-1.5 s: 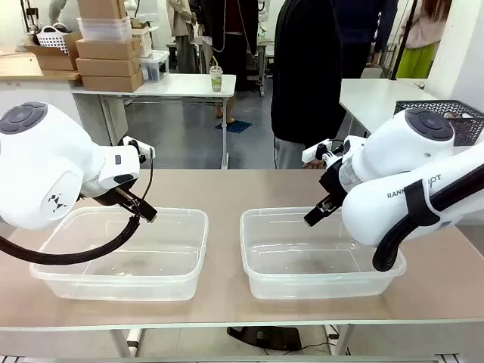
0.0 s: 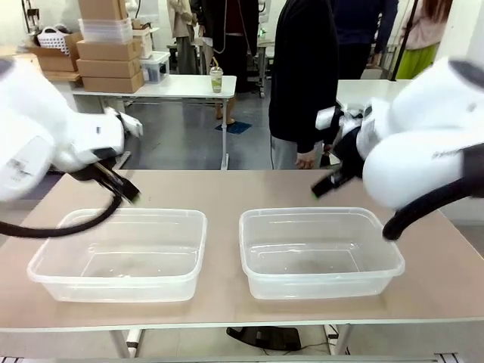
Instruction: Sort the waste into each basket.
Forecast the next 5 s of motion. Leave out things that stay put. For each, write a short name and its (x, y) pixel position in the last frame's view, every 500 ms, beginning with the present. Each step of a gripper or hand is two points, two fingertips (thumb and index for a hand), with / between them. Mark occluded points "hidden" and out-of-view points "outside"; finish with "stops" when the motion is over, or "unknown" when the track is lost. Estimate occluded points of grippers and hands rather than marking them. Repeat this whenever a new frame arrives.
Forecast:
dark gray perforated basket: hidden hidden (414, 138) (393, 178) (396, 184) stops
long crushed red can: hidden hidden (416, 138) (390, 179) (391, 186) (391, 188) (391, 188) (391, 188) (391, 188) (401, 180) (399, 172)
short crushed red can: hidden hidden hidden (411, 191) (409, 199) (408, 203) (408, 203) (412, 201) (411, 197) (408, 193) (394, 182)
crushed dark blue can: hidden hidden hidden (376, 163) (377, 170) (378, 172) hidden hidden hidden (382, 180) (382, 183)
hand on the left: outside outside (236, 160)/(232, 165) (247, 163)/(245, 169) (259, 164)/(256, 169) outside outside outside outside outside outside
hand on the right: (298, 163)/(302, 169) outside outside (408, 144)/(414, 151) (405, 148)/(410, 159) outside (405, 186)/(435, 192) outside (412, 185)/(431, 193) (410, 173)/(428, 191) outside
robot's left gripper: (136, 206)/(109, 188) (126, 179)/(98, 159) (131, 163)/(115, 169) (105, 138)/(100, 167) (112, 145)/(104, 172) (74, 192)/(55, 193) (39, 206)/(17, 195) (56, 230)/(26, 225) (58, 239)/(26, 237) (65, 236)/(30, 236) (60, 239)/(57, 239)
robot's right gripper: (341, 186)/(314, 200) (354, 161)/(323, 175) (334, 153)/(311, 133) (342, 148)/(330, 109) (341, 149)/(327, 111) (277, 182)/(250, 150) (231, 209)/(195, 186) (218, 253)/(176, 241) (228, 257)/(185, 251) (220, 249)/(180, 241) (204, 260)/(197, 259)

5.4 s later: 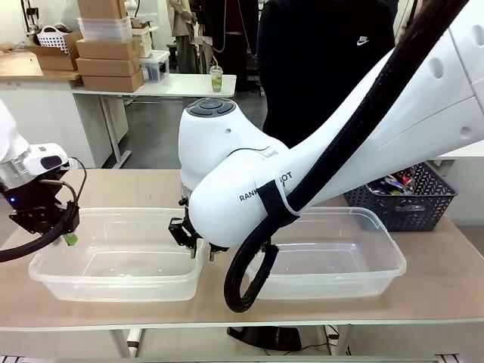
clear plastic bin: (118, 254) (120, 253) (114, 231) (107, 209) (126, 214) (202, 208) (246, 202) stops
long crushed red can: hidden hidden hidden (386, 171) (388, 163) (386, 163) (387, 157) hidden (261, 103) (242, 157) (230, 216)
short crushed red can: (405, 181) (401, 178) (402, 176) (402, 175) (399, 177) (399, 171) (400, 161) hidden hidden hidden hidden
crushed dark blue can: (391, 184) (393, 188) (396, 190) (398, 192) (396, 191) hidden hidden hidden hidden hidden hidden
hand on the left: outside outside outside (397, 180)/(386, 189) (384, 166)/(378, 175) outside outside outside (276, 92)/(261, 117) (259, 147)/(230, 156) (282, 119)/(275, 123)
hand on the right: outside (408, 181)/(425, 191) (400, 174)/(422, 184) (392, 167)/(420, 177) (401, 162)/(417, 170) outside outside outside (383, 154)/(395, 159) stops
robot's left gripper: (70, 244)/(55, 244) (65, 243)/(62, 243) (56, 240)/(54, 240) (43, 197)/(40, 198) (50, 205)/(48, 205) (148, 194)/(144, 194) (164, 197)/(161, 197) stops
robot's right gripper: (202, 257)/(200, 257) (205, 260)/(203, 259) (208, 251)/(205, 251) (209, 207)/(207, 207) (214, 212)/(211, 212) (322, 192)/(319, 193) (339, 203)/(336, 203) stops

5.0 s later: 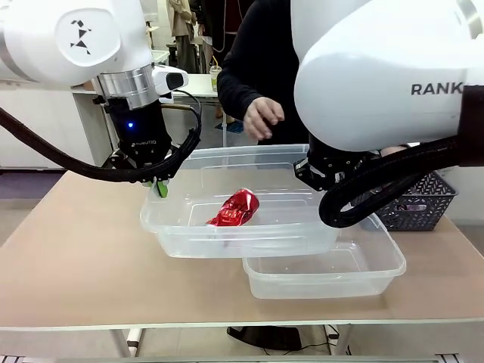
clear plastic bin: (244, 201) (244, 201) (244, 201) (244, 201) (244, 201) (244, 201) (244, 201) (243, 199) (237, 188) (237, 162) (238, 163)
long crushed red can: (230, 216) (225, 224) (224, 225) (217, 226) (215, 226) (211, 229) (200, 232) (200, 229) (197, 214) (198, 181) (199, 181)
short crushed red can: hidden hidden (239, 164) (263, 212) (264, 225) (262, 224) (262, 224) (261, 221) (257, 209) (256, 178) (256, 178)
crushed dark blue can: hidden hidden hidden hidden hidden (235, 188) (236, 199) (236, 197) (234, 187) (234, 160) (234, 160)
hand on the left: (282, 119)/(275, 123) (302, 117)/(301, 128) (254, 145)/(235, 155) (291, 125)/(292, 143) (292, 125)/(293, 139) (238, 154)/(232, 169) (243, 140)/(237, 145) (231, 132)/(231, 144) (191, 117)/(202, 139) (186, 132)/(203, 158) (187, 132)/(203, 158)
hand on the right: (383, 154)/(398, 160) outside outside outside outside outside outside outside outside (295, 138)/(275, 159) (296, 138)/(277, 159)
robot's left gripper: (163, 195)/(160, 195) (163, 195)/(160, 195) (163, 195)/(160, 195) (163, 195)/(159, 196) (163, 195)/(159, 196) (163, 196)/(159, 196) (163, 196)/(159, 196) (163, 196)/(159, 196) (163, 183)/(160, 183) (173, 152)/(171, 152) (173, 153)/(170, 153)
robot's right gripper: (338, 201)/(336, 201) (338, 201)/(336, 201) (338, 201)/(336, 201) (338, 201)/(336, 201) (338, 201)/(336, 201) (338, 201)/(336, 201) (338, 201)/(336, 201) (338, 201)/(336, 201) (327, 193)/(324, 193) (308, 164)/(306, 164) (310, 163)/(307, 163)

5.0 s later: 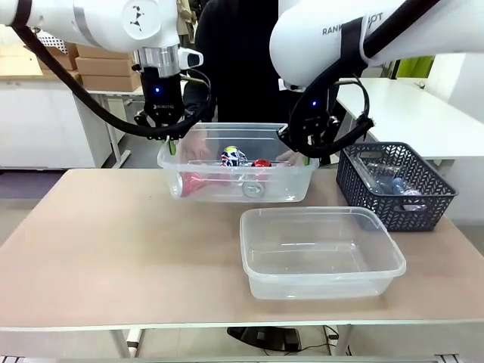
clear plastic bin: (238, 163) (238, 163) (239, 163) (240, 163) (240, 165) (238, 166) (236, 166) (231, 163) (213, 146) (170, 147) (92, 176)
long crushed red can: (199, 181) (199, 181) (201, 182) (202, 182) (202, 184) (201, 185) (200, 186) (197, 182) (183, 159) (145, 154) (81, 184)
short crushed red can: (256, 178) (257, 179) (258, 179) (258, 179) (257, 181) (255, 181) (253, 181) (252, 181) hidden (170, 148) (101, 167)
crushed dark blue can: (234, 160) (235, 160) (236, 161) (236, 161) (235, 163) (234, 164) (232, 164) (231, 164) hidden hidden (109, 176)
hand on the left: (187, 132)/(203, 158) (187, 131)/(203, 158) (188, 129)/(204, 159) (190, 127)/(206, 159) (192, 127)/(207, 160) (191, 128)/(206, 160) (188, 130)/(204, 160) (184, 131)/(197, 157) (173, 126)/(171, 139) (157, 118)/(146, 129) outside
hand on the right: (296, 138)/(277, 159) (296, 137)/(277, 159) (296, 135)/(277, 159) (296, 133)/(276, 159) (296, 133)/(274, 160) (294, 134)/(272, 160) (292, 135)/(270, 159) (287, 133)/(267, 158) (269, 122)/(258, 153) (255, 127)/(245, 153) (266, 134)/(265, 145)
robot's left gripper: (173, 153)/(170, 153) (172, 153)/(169, 153) (188, 148)/(155, 147) (186, 138)/(154, 137) (188, 139)/(150, 138) (189, 139)/(150, 138) (189, 138)/(150, 138) (202, 152)/(160, 152) (257, 224)/(206, 222) (251, 233)/(203, 232) (275, 262)/(234, 269)
robot's right gripper: (310, 163)/(307, 163) (309, 163)/(307, 163) (327, 152)/(294, 157) (332, 148)/(299, 151) (338, 145)/(299, 149) (338, 146)/(298, 150) (338, 146)/(298, 149) (356, 155)/(312, 157) (445, 205)/(387, 199) (420, 221)/(369, 218) (411, 261)/(367, 257)

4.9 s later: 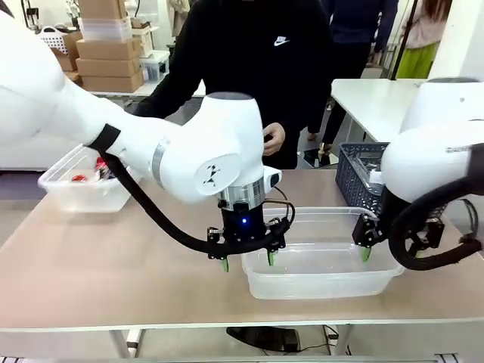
clear plastic bin: (323, 253) (323, 253) (323, 253) (323, 252) (321, 249) (297, 222) (255, 181) (252, 181) stops
long crushed red can: (80, 182) (85, 193) stops
crushed dark blue can: (108, 174) (111, 185) stops
clear plastic cup: (383, 174) (383, 174) (383, 174) (383, 174) hidden hidden (382, 174) (381, 174) (379, 173) (371, 166) (303, 120)
water bottle with pink label: hidden hidden hidden hidden hidden hidden (403, 195) (402, 190) (403, 184) (409, 174) (400, 180)
hand on the left: outside outside outside outside (382, 178)/(376, 192) (379, 177)/(374, 191) (377, 176)/(375, 191) (373, 166)/(368, 184) (369, 158)/(361, 176) (360, 153)/(354, 166) (311, 112)/(301, 126)
hand on the right: (263, 134)/(263, 147) (278, 134)/(274, 138) (333, 142)/(340, 146) (378, 151)/(393, 156) (385, 158)/(395, 170) (390, 160)/(399, 177) (389, 171)/(397, 189) (389, 169)/(401, 183) (389, 166)/(405, 176) (392, 159)/(411, 170) (381, 152)/(407, 162)
robot's left gripper: (273, 265)/(230, 271) (266, 252)/(226, 261) (250, 261)/(242, 263) (247, 261)/(245, 261) (246, 258)/(243, 259) (220, 228)/(217, 228) (172, 175)/(169, 175) (172, 182)/(169, 183) stops
robot's right gripper: (413, 263)/(368, 259) (403, 248)/(362, 241) (395, 253)/(364, 249) (393, 255)/(375, 254) (388, 254)/(385, 254) (385, 237)/(382, 237) (330, 182)/(327, 182) (325, 181)/(323, 181) stops

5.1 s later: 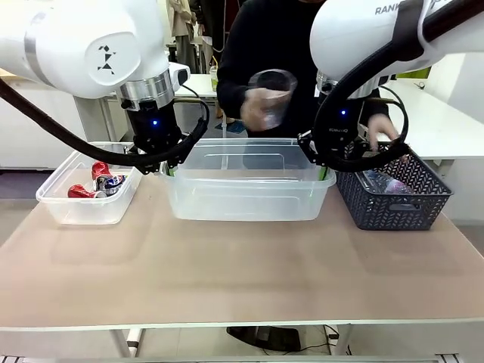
clear plastic bin: (249, 180) (249, 180) (249, 180) (249, 180) (249, 180) (249, 180) (249, 180) (249, 180) (250, 175) (251, 164) (252, 159)
clear plastic cup: (271, 98) (268, 172) (288, 176) (295, 176) (296, 176) (295, 177) (297, 179) (297, 179) (297, 174) (296, 162) (293, 158)
water bottle with pink label: (393, 187) (394, 185) (305, 105) (248, 145) (228, 172) (228, 173) (228, 173) (228, 173) (229, 168) (232, 157) (235, 153)
large clear plastic bottle: (368, 180) (368, 180) (366, 176) (370, 143) (291, 86) (242, 139) (234, 167) (233, 169) (234, 165) (236, 154) (237, 150)
hand on the left: (289, 94)/(277, 108) (281, 138)/(263, 166) (285, 89)/(287, 117) (280, 96)/(283, 113) (272, 79)/(261, 94) (248, 124)/(246, 138) (246, 99)/(249, 112) (244, 106)/(245, 117) (225, 118)/(230, 134) (193, 118)/(208, 144) (198, 123)/(210, 146)
hand on the right: (374, 150)/(404, 160) (379, 175)/(400, 180) (354, 158)/(368, 165) (355, 137)/(370, 151) (315, 96)/(318, 113) (306, 105)/(305, 118) (346, 110)/(348, 124) outside outside (313, 135)/(302, 154) (306, 131)/(297, 149)
robot's left gripper: (171, 180)/(168, 180) (171, 180)/(168, 180) (171, 180)/(168, 181) (171, 180)/(168, 181) (171, 180)/(168, 181) (171, 180)/(168, 181) (171, 180)/(168, 181) (171, 180)/(168, 181) (171, 180)/(168, 181) (183, 159)/(181, 160) (189, 159)/(187, 160)
robot's right gripper: (325, 180)/(323, 180) (325, 180)/(323, 180) (325, 180)/(323, 180) (325, 180)/(323, 180) (325, 180)/(323, 180) (325, 180)/(323, 180) (325, 180)/(323, 180) (325, 180)/(323, 180) (325, 180)/(323, 180) (321, 160)/(319, 160) (319, 153)/(317, 153)

